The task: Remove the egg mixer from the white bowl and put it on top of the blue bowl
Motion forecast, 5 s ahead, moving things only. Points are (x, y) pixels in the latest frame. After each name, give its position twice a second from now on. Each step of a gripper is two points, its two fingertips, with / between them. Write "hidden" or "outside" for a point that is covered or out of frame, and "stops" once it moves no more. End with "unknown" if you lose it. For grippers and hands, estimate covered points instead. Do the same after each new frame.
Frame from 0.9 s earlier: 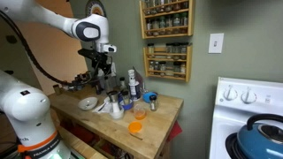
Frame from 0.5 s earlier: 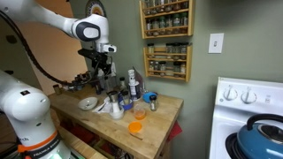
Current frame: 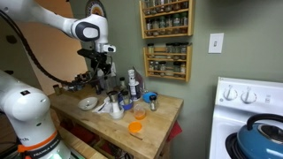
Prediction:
small metal egg mixer: (88, 104) (88, 104) (88, 104) (88, 104) (88, 104) (88, 104) (88, 104) (87, 103) (98, 91) (104, 89) (109, 87)
gripper: (106, 79)/(96, 75) (89, 83)/(77, 82) (89, 88)/(78, 91) (92, 93)/(80, 96) (90, 97)/(83, 99) (93, 102)/(86, 104) (91, 105)/(86, 106) (88, 105)/(87, 105) (99, 89)/(98, 89) (103, 87)/(102, 87) (111, 86)/(111, 86)

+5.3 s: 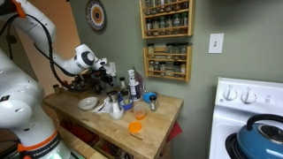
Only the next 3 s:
small metal egg mixer: (112, 85) (110, 87) (108, 89) (113, 87) (117, 87) stops
gripper: (113, 86)/(112, 86) (108, 89)/(108, 89) (109, 87)/(109, 88) (115, 86)/(114, 86) (119, 92)/(118, 92) (120, 92)/(120, 92) (119, 93)/(117, 93)

